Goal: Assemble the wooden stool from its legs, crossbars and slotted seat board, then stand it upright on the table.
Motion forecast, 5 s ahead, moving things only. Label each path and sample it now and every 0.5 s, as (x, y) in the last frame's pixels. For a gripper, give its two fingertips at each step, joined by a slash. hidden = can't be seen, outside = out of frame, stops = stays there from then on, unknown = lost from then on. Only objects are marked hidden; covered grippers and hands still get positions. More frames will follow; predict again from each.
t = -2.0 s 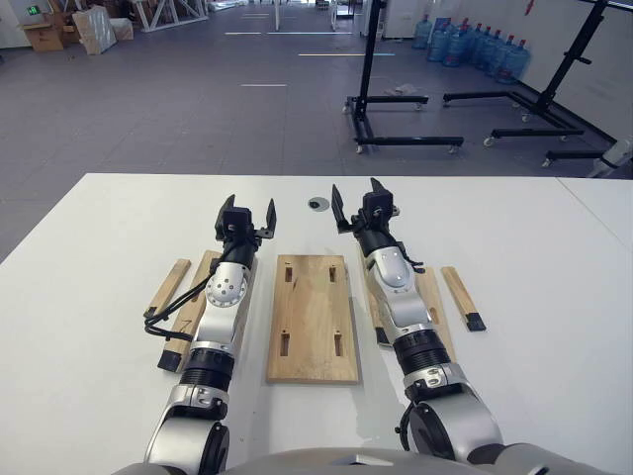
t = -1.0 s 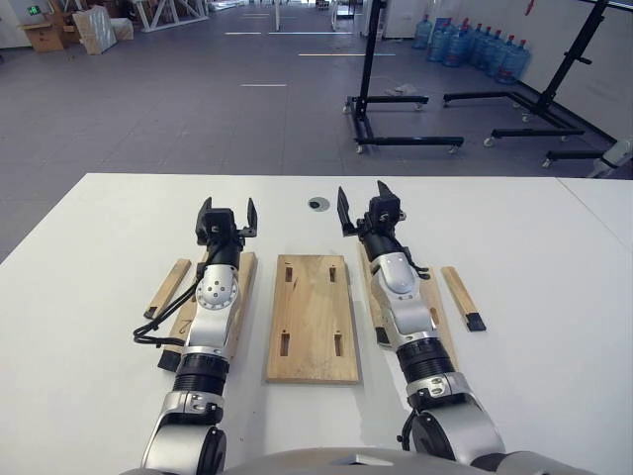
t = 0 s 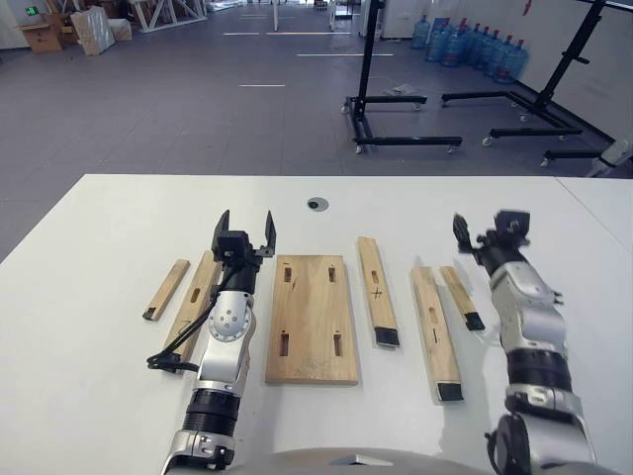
short wooden crossbar: (463, 298) (462, 298) (461, 298) (428, 281) (342, 245) (291, 225) (293, 232) (293, 233) (220, 238) (201, 252) (182, 265)
left gripper: (228, 210)/(269, 210) (226, 222)/(268, 221) (223, 221)/(264, 219) (231, 217)/(269, 214) (260, 210)/(287, 205) (275, 205)/(293, 199) (269, 203)/(280, 198) (271, 205)/(283, 200) (199, 211)/(210, 207) (184, 222)/(195, 219) (169, 234)/(180, 232)
right gripper: (456, 214)/(500, 213) (447, 297)/(487, 292) (451, 305)/(480, 302) (424, 291)/(442, 286) (346, 260)/(359, 248) (299, 243)/(309, 228) (300, 247)/(309, 233) (300, 249)/(311, 229) (351, 200)/(377, 184) (352, 205)/(378, 192) (352, 211)/(379, 200)

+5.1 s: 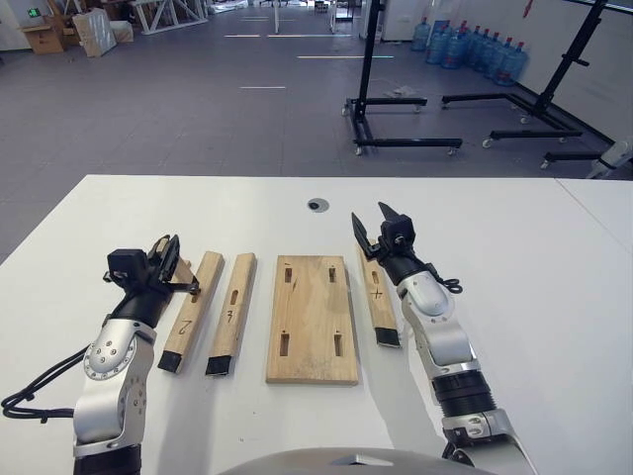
short wooden crossbar: (178, 267) (180, 270) (178, 270) (164, 276) (162, 276) (161, 277) (158, 276) (160, 275) stops
wooden leg marked 2: (192, 311) (192, 311) (189, 311) (180, 312) (179, 312) (177, 314) stops
left gripper: (166, 237)/(177, 235) (171, 239)/(181, 238) (169, 240)/(179, 239) (152, 248)/(163, 247) (149, 247)/(160, 245) (149, 250)/(160, 249) (150, 249)/(161, 247) (151, 248)/(162, 246) (130, 253)/(167, 250) (121, 190)/(148, 186) (126, 167)/(154, 165)

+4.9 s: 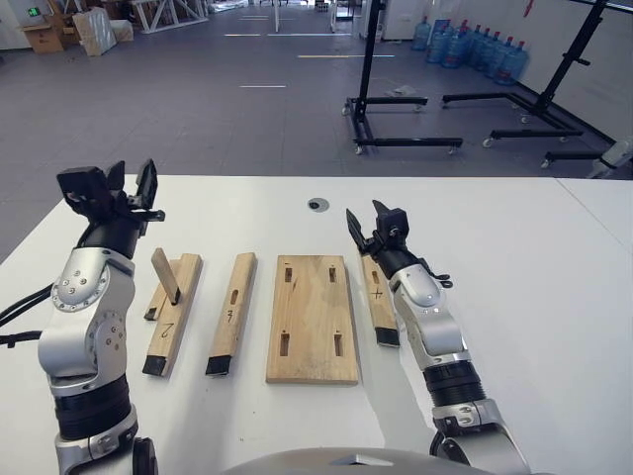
short wooden crossbar: (165, 276) (165, 276) (163, 277) (159, 278) (155, 280) (171, 279) (178, 216) (205, 185) (248, 200) (261, 208) (275, 208)
wooden leg marked 2: (173, 314) (173, 314) (172, 311) (171, 306) (170, 301) (183, 306) (199, 245) (246, 211) (305, 226) (319, 236) (334, 228)
left gripper: (124, 160)/(151, 158) (137, 194)/(163, 192) (144, 228)/(172, 229) (148, 264)/(180, 269) (151, 300)/(189, 308) (161, 319)/(194, 325) (178, 265)/(208, 265) (225, 239)/(249, 241) (279, 257)/(294, 265) (291, 265)/(304, 277) (294, 268)/(309, 281)
right gripper: (347, 209)/(373, 200) (341, 209)/(367, 198) (340, 212)/(366, 202) (342, 218)/(368, 208) (344, 223)/(370, 214) (347, 226)/(373, 217) (351, 215)/(376, 207) (349, 193)/(359, 189) (344, 174)/(332, 174) (336, 178)/(327, 176) (339, 179)/(333, 171)

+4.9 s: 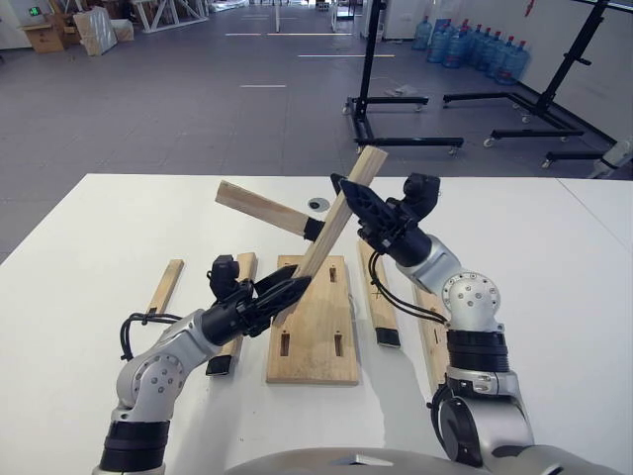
short wooden crossbar: (270, 211) (296, 195) (301, 223) (294, 237) (291, 236) (290, 237) (291, 240) (301, 237) (303, 233) (311, 233) (315, 233)
wooden leg marked 2: (330, 235) (349, 200) (350, 220) (338, 232) (333, 231) (332, 233) (335, 235) (346, 232) (349, 229) (356, 231) (359, 232)
left gripper: (298, 265)/(312, 278) (281, 278)/(299, 295) (276, 286)/(297, 306) (274, 283)/(294, 303) (273, 283)/(293, 303) (274, 286)/(294, 305) (275, 289)/(295, 308) (274, 288)/(294, 307) (274, 289)/(294, 307) (272, 289)/(294, 305) (241, 271)/(272, 276)
right gripper: (339, 180)/(331, 174) (337, 176)/(341, 159) (332, 211)/(335, 188) (319, 228)/(321, 202) (314, 227)/(316, 202) (312, 229)/(315, 203) (316, 227)/(319, 204) (330, 220)/(332, 201) (332, 230)/(338, 208) (361, 193)/(376, 161) (399, 198)/(431, 186)

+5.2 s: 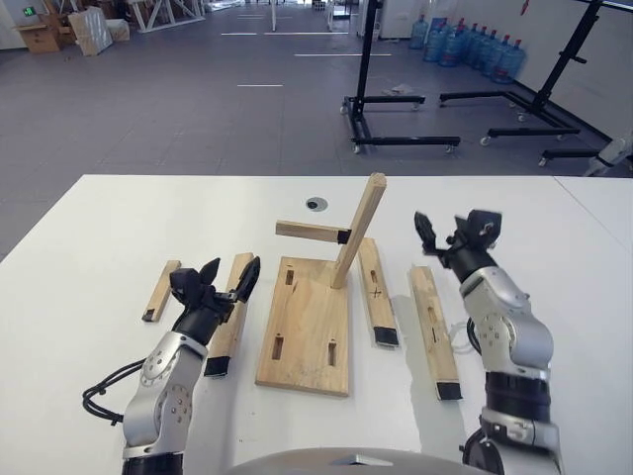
wooden leg marked 1: (436, 332) (436, 332) (437, 324) (426, 253) (382, 156) (295, 274) (299, 289) (293, 289) (249, 265) (215, 246) (220, 250)
left gripper: (220, 258)/(258, 256) (176, 272)/(226, 254) (183, 274)/(234, 255) (195, 255)/(240, 242) (261, 222)/(284, 238) (299, 248)/(303, 275) (297, 257)/(303, 274) (287, 258)/(293, 274) (245, 236)/(253, 251) (212, 218)/(221, 233) (216, 223)/(226, 238)
right gripper: (416, 212)/(457, 216) (416, 292)/(455, 285) (420, 324)/(450, 320) (412, 266)/(438, 260) (371, 203)/(388, 186) (303, 311)/(309, 282) (310, 321)/(313, 291) (314, 325)/(315, 293) (313, 328)/(307, 292) (316, 331)/(304, 293) (343, 334)/(325, 297)

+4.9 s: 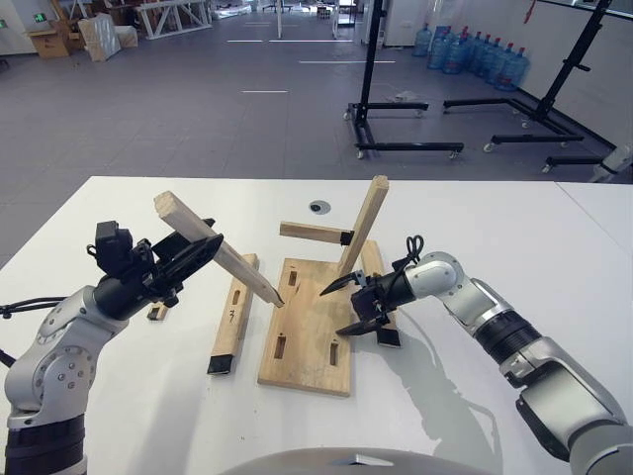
short wooden crossbar: (316, 233) (347, 237) (340, 232) (333, 227) (325, 223) (345, 227) (342, 224) (341, 221) (327, 223) (314, 225) (315, 225)
wooden leg marked 2: (361, 233) (393, 236) (384, 232) (376, 228) (368, 224) (389, 226) (386, 223) (385, 219) (369, 217) (353, 215) (355, 215)
slotted wooden seat board: (310, 326) (342, 332) (334, 326) (326, 319) (318, 313) (345, 320) (340, 317) (340, 312) (338, 313) stops
wooden leg marked 1: (218, 247) (228, 258) (228, 257) (229, 256) (230, 254) (223, 237) (218, 208) (228, 202) (233, 203) (237, 205) (238, 222)
wooden leg marked 4: (379, 293) (390, 296) stops
left gripper: (215, 221)/(224, 236) (224, 233)/(235, 248) (225, 231)/(237, 246) (226, 229)/(238, 244) (228, 227)/(239, 242) (219, 211)/(232, 225) (213, 185)/(228, 198) (225, 179)/(239, 193) (229, 180)/(244, 194) (233, 181)/(248, 196) (235, 198)/(248, 213)
right gripper: (335, 332)/(319, 295) (373, 338)/(347, 308) (360, 335)/(341, 301) (348, 332)/(334, 295) (335, 330)/(327, 289) (359, 327)/(343, 289) (347, 308)/(340, 267) (364, 301)/(366, 264) (358, 275)/(364, 243) (352, 248)/(362, 222) (355, 245)/(371, 220)

